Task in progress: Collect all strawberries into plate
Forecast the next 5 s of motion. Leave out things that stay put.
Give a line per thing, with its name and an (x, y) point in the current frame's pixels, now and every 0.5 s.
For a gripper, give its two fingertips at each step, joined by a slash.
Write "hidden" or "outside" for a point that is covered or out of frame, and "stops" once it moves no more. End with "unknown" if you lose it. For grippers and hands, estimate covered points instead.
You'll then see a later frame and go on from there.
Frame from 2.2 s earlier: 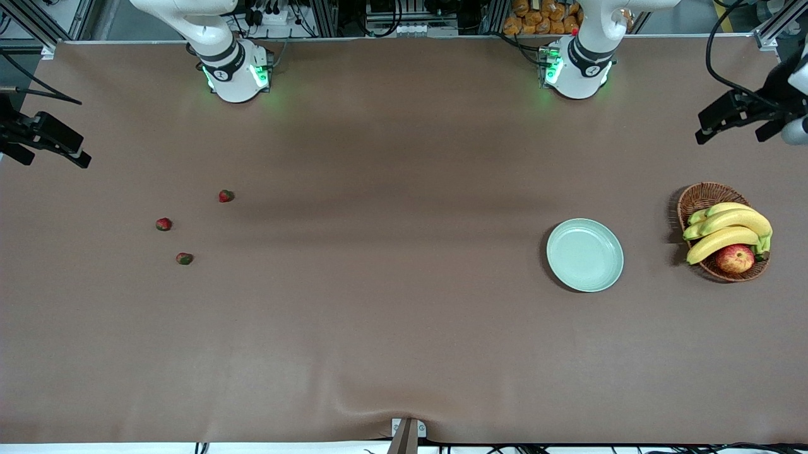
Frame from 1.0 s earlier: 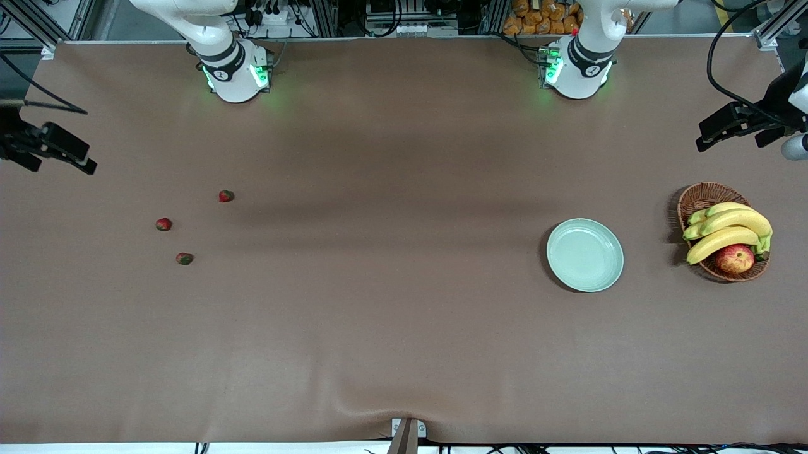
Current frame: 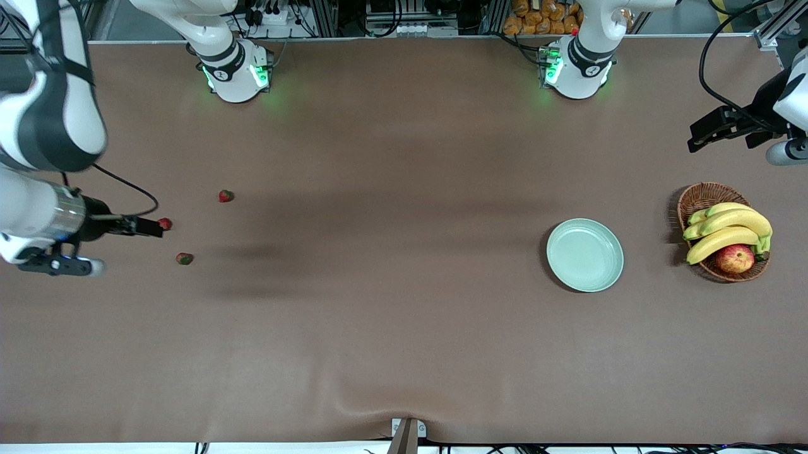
robot's left gripper: (695, 148)/(748, 143) (691, 164)/(743, 159) (681, 174)/(731, 166) (680, 178)/(730, 170) (676, 178)/(727, 170) (671, 175)/(722, 168) (664, 174)/(714, 167) (657, 178)/(707, 172) (653, 178)/(702, 172) (648, 178)/(696, 172) (642, 179)/(689, 174)
robot's right gripper: (118, 229)/(159, 232) (158, 238)/(193, 241) (154, 247)/(186, 249) (164, 256)/(190, 258) (171, 259)/(192, 259) (178, 258)/(188, 258) (171, 259)/(182, 259) (195, 272)/(206, 273) (292, 262)/(303, 267) (380, 256)/(388, 262) (432, 233)/(440, 239)

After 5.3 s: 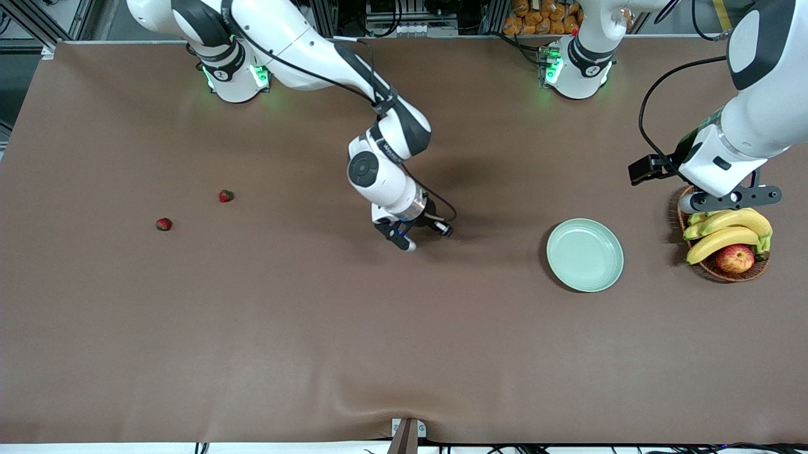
robot's left gripper: (637, 182)/(684, 176) (634, 182)/(680, 177) (634, 182)/(680, 177) (634, 182)/(680, 177) (633, 183)/(680, 178) (626, 186)/(671, 181) (626, 186)/(671, 181) (626, 186)/(671, 181) (567, 200)/(610, 197) (506, 210)/(549, 206) (501, 215)/(542, 210)
robot's right gripper: (443, 227)/(451, 232) (447, 210)/(467, 223) (428, 220)/(452, 238) (375, 238)/(399, 259) (291, 244)/(320, 260) (184, 249)/(220, 253) (128, 248)/(165, 246) (118, 237)/(152, 234) (128, 228)/(159, 225) (140, 226)/(166, 224) (153, 225)/(176, 223)

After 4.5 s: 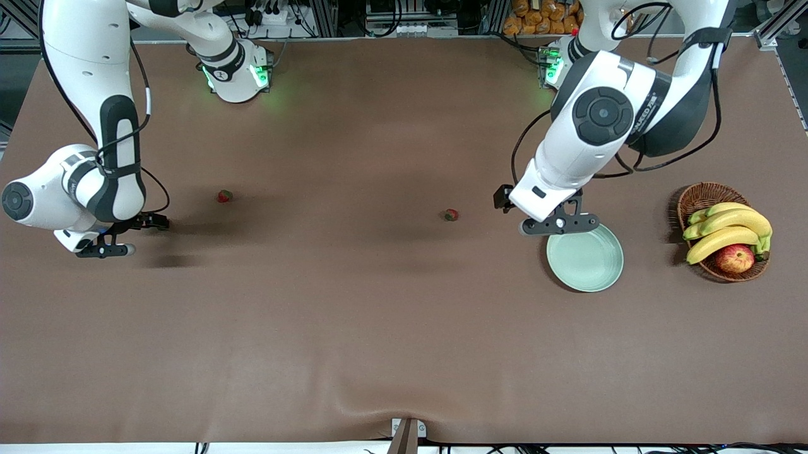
red strawberry: (164, 224) (164, 224) (165, 226) (165, 235) (168, 240) (171, 244) (178, 243) hidden hidden hidden hidden
robot's left gripper: (506, 209)/(549, 206) (502, 215)/(543, 210) (447, 215)/(484, 212) (435, 216)/(468, 217) (433, 217)/(463, 220) (439, 214)/(462, 216) (443, 215)/(454, 216) (482, 233)/(494, 234) (555, 246)/(567, 247) (584, 254)/(596, 255) (588, 256)/(611, 258)
robot's right gripper: (140, 226)/(166, 224) (153, 225)/(175, 223) (159, 221)/(169, 220) (161, 232)/(171, 230) (161, 241)/(171, 239) (169, 241)/(178, 239) (174, 237)/(183, 237) (196, 234)/(206, 235) (258, 242)/(268, 246) (352, 244)/(360, 250) (412, 239)/(420, 245)

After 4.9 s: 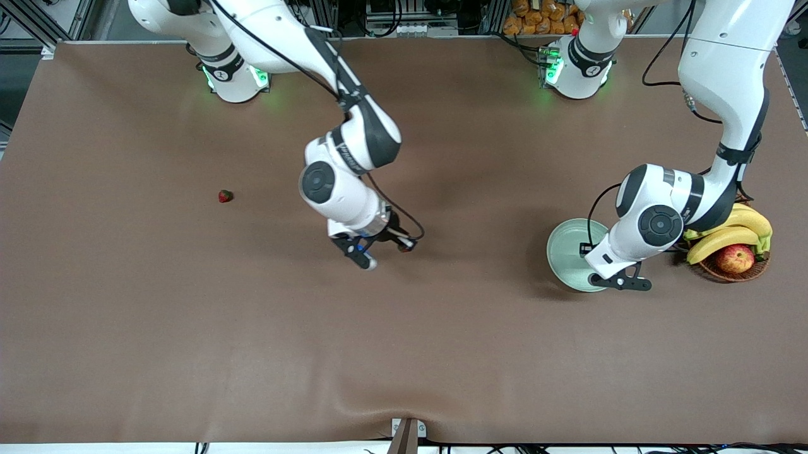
robot's left gripper: (590, 257)/(609, 258) (569, 245)/(606, 249) (527, 233)/(563, 234) (505, 227)/(539, 225) (467, 234)/(500, 228) (454, 236)/(484, 226) (464, 240)/(488, 229) (469, 239)/(485, 231) (472, 241)/(482, 236) (512, 243)/(524, 237) (577, 247)/(590, 243)
robot's right gripper: (407, 239)/(414, 245) (438, 229)/(445, 235) (450, 221)/(462, 230) (417, 223)/(441, 243) (340, 231)/(370, 247) (251, 231)/(285, 240) (193, 220)/(227, 224) (187, 220)/(221, 223) (188, 221)/(222, 224) (195, 217)/(226, 218) (211, 221)/(240, 222)

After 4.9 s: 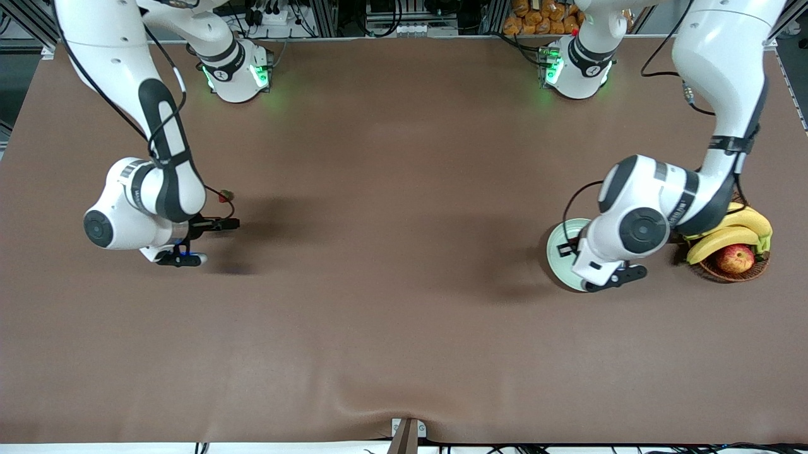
red strawberry: (226, 195) (226, 195) (226, 195) (226, 195) hidden hidden hidden hidden hidden (457, 241) (457, 241)
robot's left gripper: (573, 247)/(585, 243) (574, 251)/(587, 248) (571, 259)/(593, 253) (591, 260)/(628, 250) (604, 245)/(645, 234) (631, 221)/(677, 212) (667, 195)/(718, 188) (677, 183)/(729, 175) (694, 165)/(748, 156) (700, 150)/(751, 141) (688, 138)/(738, 130)
robot's right gripper: (209, 222)/(237, 222) (204, 215)/(235, 214) (207, 200)/(236, 200) (219, 195)/(235, 195) (221, 196)/(230, 195) (224, 214)/(234, 215) (276, 246)/(285, 249) (373, 260)/(381, 266) (455, 249)/(462, 254) (461, 237)/(475, 245) (428, 247)/(453, 264)

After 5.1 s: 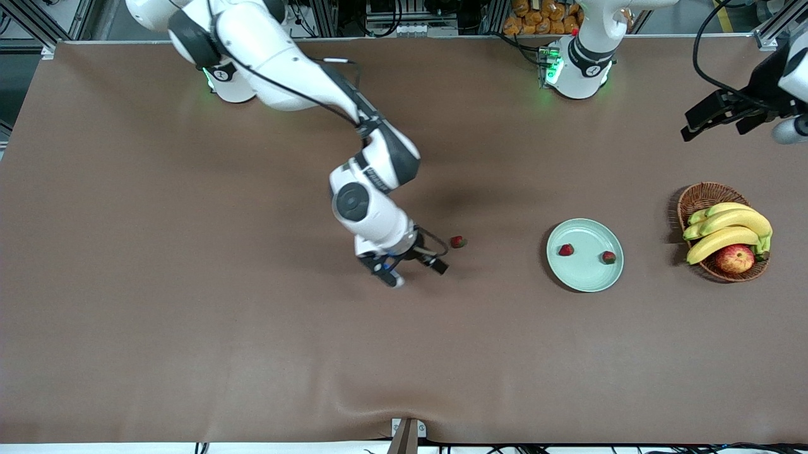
robot's left gripper: (682, 138)/(732, 131) (591, 182)/(637, 177) (497, 229)/(535, 217) (451, 247)/(481, 230) (443, 251)/(468, 232) (448, 251)/(470, 232) (455, 248)/(467, 238) (494, 261)/(503, 254) (579, 261)/(590, 256) (586, 266)/(609, 257) (591, 259)/(629, 246)
robot's right gripper: (416, 251)/(442, 270) (349, 270)/(378, 289) (226, 276)/(262, 286) (111, 233)/(152, 241) (78, 177)/(122, 184) (75, 170)/(119, 178) (65, 170)/(111, 178) (57, 176)/(107, 184) stops

